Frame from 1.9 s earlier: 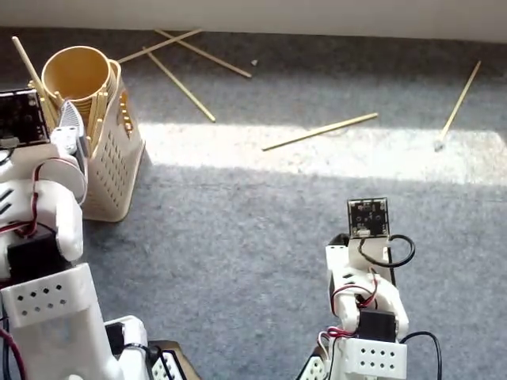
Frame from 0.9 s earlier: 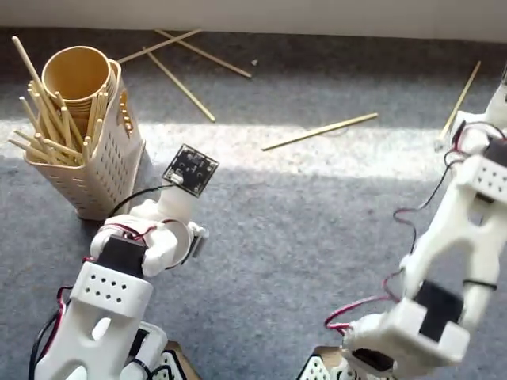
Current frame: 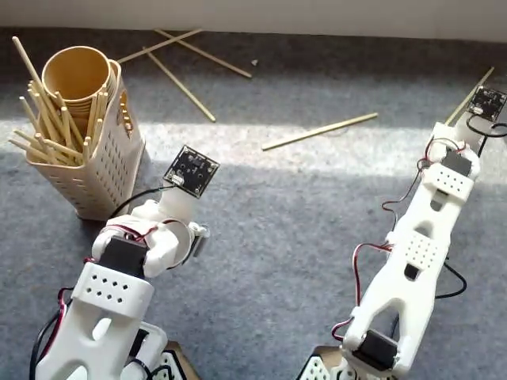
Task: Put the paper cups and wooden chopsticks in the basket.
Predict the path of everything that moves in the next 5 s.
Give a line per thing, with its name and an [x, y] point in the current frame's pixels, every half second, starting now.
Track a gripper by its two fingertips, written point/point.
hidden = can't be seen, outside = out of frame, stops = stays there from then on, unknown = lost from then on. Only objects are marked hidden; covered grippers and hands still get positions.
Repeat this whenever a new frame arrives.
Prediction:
wooden chopstick: [463, 104] [463, 104] [463, 104] [453, 99] [443, 89] [418, 78] [298, 129] [178, 180] [122, 178] [125, 140] [118, 148]
left gripper: [174, 222]/[198, 236] [174, 222]/[198, 236] [176, 225]/[197, 240] [176, 226]/[197, 241] [176, 226]/[197, 241] [175, 226]/[196, 241] [169, 225]/[191, 240] [164, 225]/[187, 238] [165, 225]/[187, 239] [177, 228]/[198, 243] [177, 228]/[198, 243]
right gripper: [448, 123]/[469, 131] [446, 121]/[472, 131] [427, 121]/[453, 128] [426, 121]/[444, 125] [429, 114]/[437, 117] [410, 101]/[418, 103] [318, 157]/[325, 154] [226, 213]/[233, 205] [181, 218]/[188, 209] [182, 180]/[191, 171] [183, 151]/[204, 133]

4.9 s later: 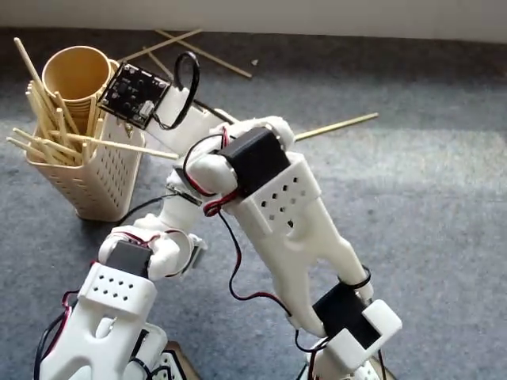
wooden chopstick: [116, 145] [127, 158] [158, 165] [165, 166] stops
wooden chopstick: [320, 131] [320, 131] [320, 131] [320, 131] [320, 131] [320, 131] [307, 145] [285, 169] [261, 198] [241, 222] [236, 223]
left gripper: [177, 228]/[198, 243] [177, 228]/[198, 243] [134, 194]/[165, 199] [138, 203]/[165, 208] [145, 212]/[169, 219] [145, 214]/[170, 221] [145, 214]/[170, 221] [144, 213]/[170, 220] [140, 209]/[173, 217] [135, 198]/[176, 206] [137, 161]/[181, 169]
right gripper: [176, 169]/[193, 150] [211, 79]/[247, 62] [359, 107]/[403, 101] [351, 115]/[390, 116] [325, 117]/[356, 129] [319, 119]/[343, 135] [307, 129]/[323, 139] [286, 146]/[296, 148] [256, 170]/[268, 169] [240, 186]/[258, 182] [283, 187]/[314, 178]

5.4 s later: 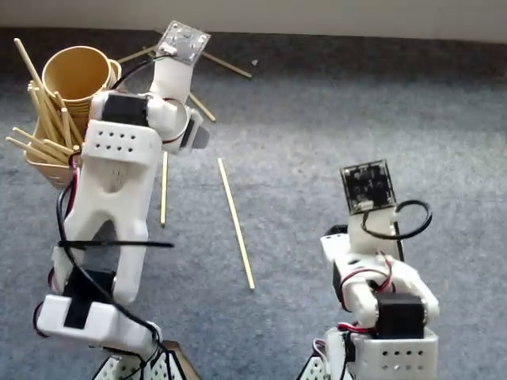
wooden chopstick: [165, 166] [165, 166] [166, 165] [191, 180] [215, 196] [239, 212] [246, 214] [246, 214] [239, 211] [208, 198] [185, 164]
wooden chopstick: [236, 223] [236, 223] [236, 223] [236, 223] [236, 223] [236, 223] [236, 223] [236, 223] [231, 220] [204, 203] [182, 168]
beige plastic basket: [89, 146] [86, 144] [89, 146] [98, 146] [108, 147] [118, 147] [126, 146] [126, 146] [128, 146] [117, 143] [103, 143]
stack of paper cups: [79, 87] [75, 85] [78, 86] [98, 87] [117, 88] [136, 89] [143, 85] [142, 85] [146, 86] [122, 82] [85, 85]
bundle of wooden chopsticks: [67, 136] [62, 134] [64, 135] [82, 137] [100, 139] [117, 140] [130, 135] [131, 136] [137, 135] [117, 130] [90, 133]
wooden chopstick: [179, 84] [179, 84] [179, 84] [185, 81] [191, 78] [196, 74] stops
left gripper: [162, 128]/[206, 140] [155, 165]/[193, 173] [159, 182]/[181, 187] [184, 194]/[201, 197] [208, 205]/[220, 208] [233, 217]/[239, 218] [241, 203]/[250, 205] [236, 212]/[254, 216] [227, 213]/[252, 220] [206, 191]/[218, 194] [184, 159]/[191, 161]
right gripper: [331, 230]/[343, 226] [330, 245]/[338, 241] [330, 239]/[338, 235] [330, 239]/[338, 235] [330, 239]/[338, 235] [330, 239]/[338, 235] [330, 238]/[338, 234] [330, 234]/[339, 230] stops

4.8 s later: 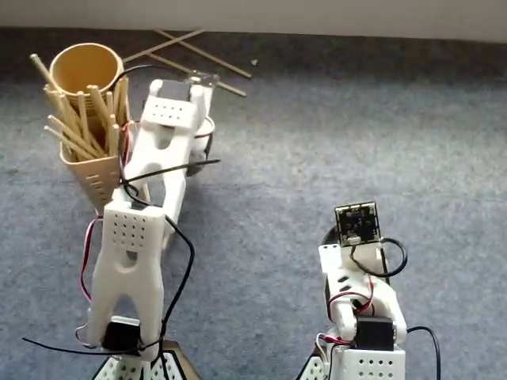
wooden chopstick: [182, 187] [190, 129] hidden hidden hidden [40, 67] [38, 83] [60, 69] [97, 75] [118, 82] [121, 84]
wooden chopstick: [180, 191] [186, 135] hidden hidden hidden [38, 67] [37, 83] [59, 69] [87, 74] [97, 80] [101, 81]
stack of paper cups: [89, 83] [78, 88] stops
left gripper: [183, 176]/[190, 177] [185, 135]/[193, 137] [143, 85]/[152, 88] [60, 31]/[70, 30] [21, 5]/[34, 4] [31, 62]/[45, 60] [32, 86]/[48, 83] [53, 59]/[68, 57] [74, 72]/[97, 71] [40, 81]/[67, 78] [0, 63]/[18, 56]

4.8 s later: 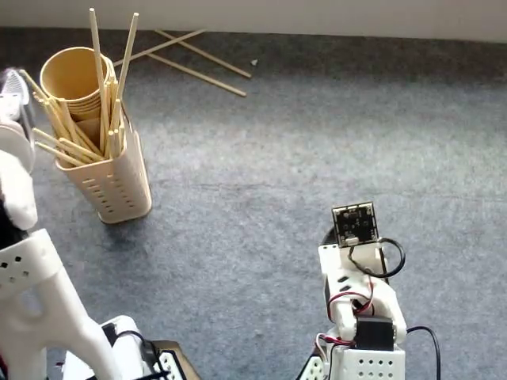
wooden chopstick: [121, 84] [121, 84] [121, 84] [118, 101] [116, 119] [113, 133] [113, 133] [113, 133] [109, 132] stops
wooden chopstick: [101, 81] [101, 81] [101, 81] [102, 100] [103, 119] [104, 135] [104, 135] [104, 135] [99, 135] [97, 134] [101, 133]
left gripper: [0, 76]/[11, 70] [0, 44]/[28, 36] [0, 139]/[33, 135] [3, 139]/[37, 134] [6, 139]/[41, 133] [12, 139]/[48, 134] [34, 144]/[69, 141] [56, 152]/[92, 151] [54, 156]/[88, 155] [48, 152]/[75, 151] [60, 146]/[78, 144]

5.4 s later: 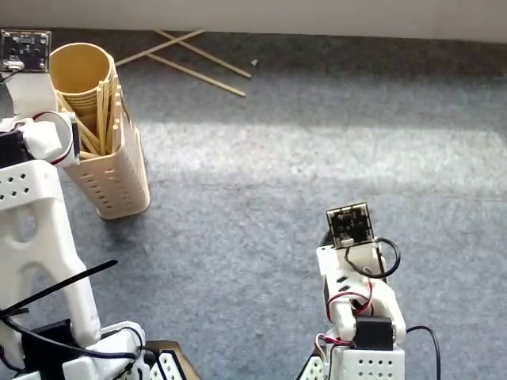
wooden chopstick: [111, 130] [111, 130] [111, 130] [112, 125] [143, 113] [170, 127] [141, 121] [120, 116] [133, 117] [150, 117] [160, 118]
wooden chopstick: [101, 131] [101, 131] [101, 131] [102, 127] [134, 111] [163, 120] [128, 116] [104, 113] [122, 118] [138, 115] [149, 114]
beige plastic basket: [102, 139] [102, 140] [102, 140] [104, 135] [124, 121] [151, 123] [125, 123] [107, 122] [119, 122] [133, 122] [142, 124]
stack of paper cups: [80, 83] [80, 83] [79, 84] [83, 78] [124, 61] [182, 71] [135, 68] [100, 65] [120, 65] [145, 63] [156, 65]
bundle of wooden chopsticks: [90, 130] [89, 130] [89, 131] [93, 123] [135, 109] [176, 122] [136, 117] [107, 115] [125, 117] [148, 113] [157, 113]
left gripper: [71, 141]/[81, 139] [68, 144]/[81, 142] [64, 147]/[81, 144] [73, 137]/[82, 135] [103, 111]/[113, 111] [144, 107]/[154, 109] [105, 118]/[115, 118] [77, 130]/[87, 128] [93, 129]/[102, 128] [111, 115]/[120, 115] [118, 111]/[128, 111]

